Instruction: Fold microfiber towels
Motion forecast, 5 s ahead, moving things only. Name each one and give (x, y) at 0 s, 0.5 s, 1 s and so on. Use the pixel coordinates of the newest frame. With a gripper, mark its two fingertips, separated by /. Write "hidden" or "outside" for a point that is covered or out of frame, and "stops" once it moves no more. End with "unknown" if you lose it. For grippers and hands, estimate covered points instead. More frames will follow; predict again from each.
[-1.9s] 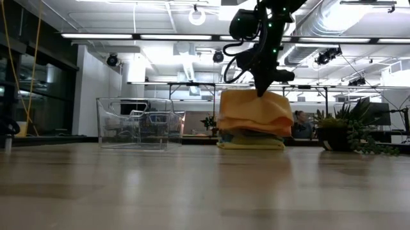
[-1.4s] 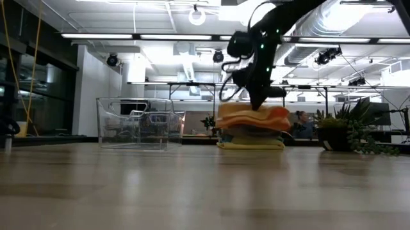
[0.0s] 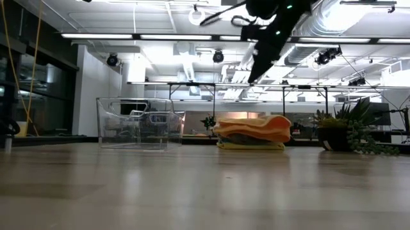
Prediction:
robot's left gripper: outside outside outside outside (107, 16)/(107, 16) (95, 35)/(95, 35) (102, 47)/(102, 47) stops
robot's right gripper: (249, 84)/(250, 83) (249, 19)/(246, 28) (253, 11)/(250, 20) (247, 12)/(246, 19) (247, 33)/(247, 33) (292, 44)/(292, 44) (323, 51)/(323, 51) (334, 40)/(334, 40) (325, 54)/(325, 54) (322, 57)/(322, 57) (322, 57)/(322, 57)

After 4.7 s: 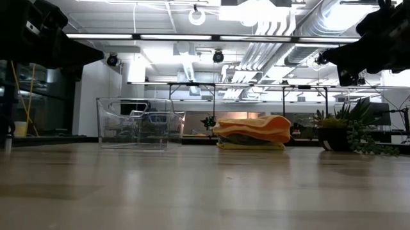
robot's left gripper: (102, 47)/(102, 47) (102, 46)/(102, 46) (99, 33)/(99, 33) stops

